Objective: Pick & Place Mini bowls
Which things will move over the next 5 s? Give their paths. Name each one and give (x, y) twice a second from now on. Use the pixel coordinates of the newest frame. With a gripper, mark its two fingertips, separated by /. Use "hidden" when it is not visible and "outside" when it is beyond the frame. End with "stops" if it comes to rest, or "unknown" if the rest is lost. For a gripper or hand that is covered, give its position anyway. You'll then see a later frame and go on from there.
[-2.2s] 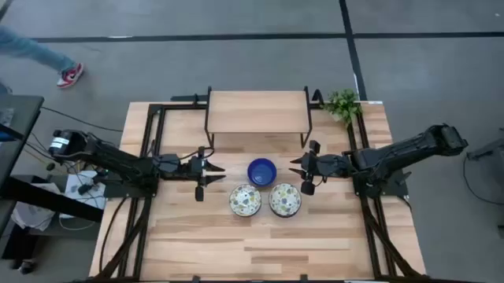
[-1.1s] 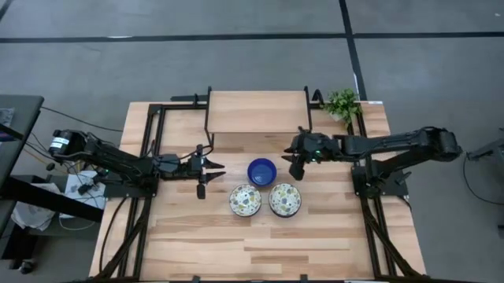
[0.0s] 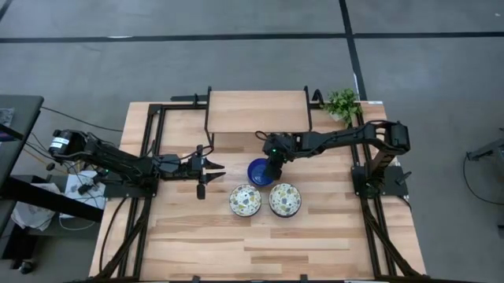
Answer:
blue bowl: (261, 172) (261, 172) (261, 172) (261, 172) (263, 173) (264, 173) (264, 174) (267, 171) (269, 163) (273, 138) (279, 105)
robot's right gripper: (268, 161)/(270, 156) (268, 163)/(270, 156) (268, 165)/(271, 156) (269, 167)/(272, 158) (269, 171)/(272, 163) (267, 169)/(269, 163) (269, 164)/(269, 163) (270, 160)/(270, 160) (272, 149)/(272, 149) (275, 128)/(275, 128) (288, 95)/(288, 95)

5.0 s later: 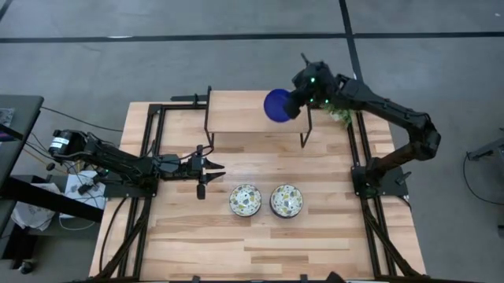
robot's left gripper: (226, 168)/(226, 173) (226, 168)/(226, 173) (226, 168)/(226, 173) (226, 168)/(226, 173) (226, 168)/(226, 173) (226, 168)/(226, 173) (226, 168)/(226, 173) (226, 176)/(226, 181) (243, 183)/(242, 187) (251, 181)/(251, 186) (249, 172)/(249, 180)
robot's right gripper: (288, 95)/(288, 95) (290, 94)/(291, 94) (286, 94)/(286, 94) (293, 97)/(293, 97) (295, 99)/(295, 99) (294, 98)/(295, 97) (292, 97)/(295, 94) (289, 92)/(292, 88) (298, 128)/(300, 123) (305, 157)/(306, 151) (301, 172)/(301, 167)

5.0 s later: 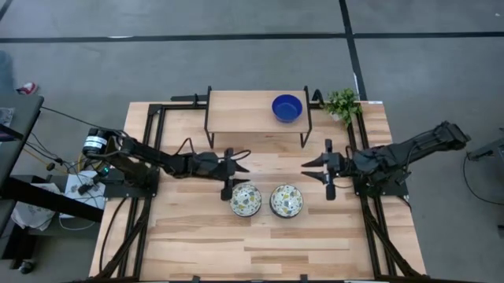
white patterned bowl: (245, 200) (245, 200) (245, 200) (247, 200) (248, 198) (247, 197) (247, 194) (241, 162) (232, 123) (226, 104) (228, 103)
robot's left gripper: (249, 172)/(249, 180) (250, 181)/(249, 187) (250, 184)/(249, 189) (251, 186)/(250, 187) (250, 182)/(250, 183) (250, 182)/(250, 182) (249, 178)/(249, 178) (243, 152)/(243, 152) (225, 108)/(225, 108) (215, 97)/(215, 97) (217, 96)/(217, 96)

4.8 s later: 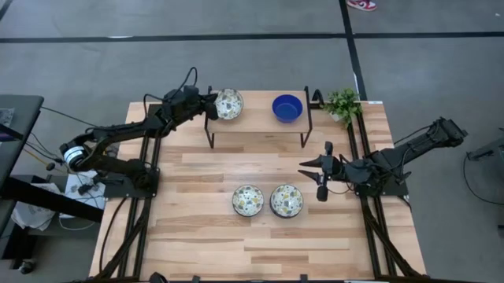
robot's left gripper: (217, 96)/(217, 96) (217, 97)/(218, 97) (218, 98)/(221, 100) (218, 98)/(221, 100) (222, 106)/(224, 109) (230, 157)/(230, 162) (235, 185)/(235, 192) (239, 193)/(239, 199) stops
robot's right gripper: (298, 170)/(299, 165) (298, 170)/(299, 165) (298, 170)/(299, 165) (299, 171)/(300, 165) (298, 171)/(299, 166) (293, 184)/(294, 179) (291, 184)/(292, 179) (292, 185)/(294, 181) (296, 195)/(297, 191) stops

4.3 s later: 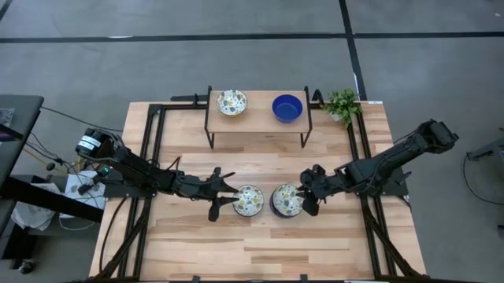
white patterned bowl: (288, 200) (289, 200) (290, 201) (291, 202) (291, 200) (292, 199) (286, 189) (274, 186) (264, 192) stops
robot's left gripper: (239, 193)/(239, 199) (239, 193)/(239, 199) (239, 193)/(239, 199) (239, 193)/(239, 199) (239, 193)/(239, 199) (239, 193)/(239, 199) (241, 192)/(240, 199) (241, 178)/(241, 184) (246, 182)/(245, 187) (246, 192)/(244, 197) (247, 193)/(245, 197)
robot's right gripper: (297, 194)/(298, 190) (297, 192)/(299, 188) (297, 191)/(298, 187) (296, 189)/(296, 189) (297, 186)/(297, 186) (298, 184)/(298, 184) (291, 174)/(291, 174) (279, 172)/(279, 172) (266, 177)/(266, 177) (264, 181)/(264, 181) (266, 182)/(266, 182)

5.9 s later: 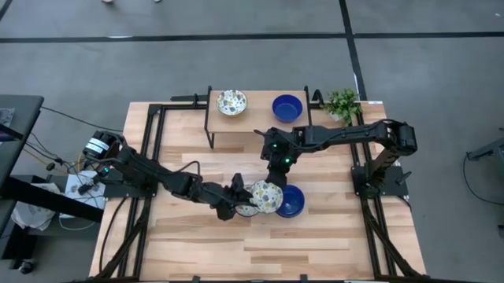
white patterned bowl: (266, 197) (266, 197) (267, 197) (265, 196) (262, 193) (258, 187) (252, 166) (235, 116) (228, 96) (229, 98) (230, 100)
robot's left gripper: (253, 197)/(251, 201) (255, 198)/(252, 201) (254, 202)/(253, 202) (253, 202)/(253, 203) (252, 202)/(252, 202) (248, 198)/(248, 198) (245, 181)/(245, 181) (229, 121)/(229, 121) (227, 106)/(227, 106) (227, 111)/(227, 111) (227, 112)/(226, 113)
robot's right gripper: (267, 182)/(267, 182) (266, 182)/(266, 182) (266, 183)/(266, 183) (266, 184)/(266, 183) (266, 182)/(266, 179) (260, 166)/(260, 162) (276, 144)/(276, 139) (288, 144)/(289, 139) stops

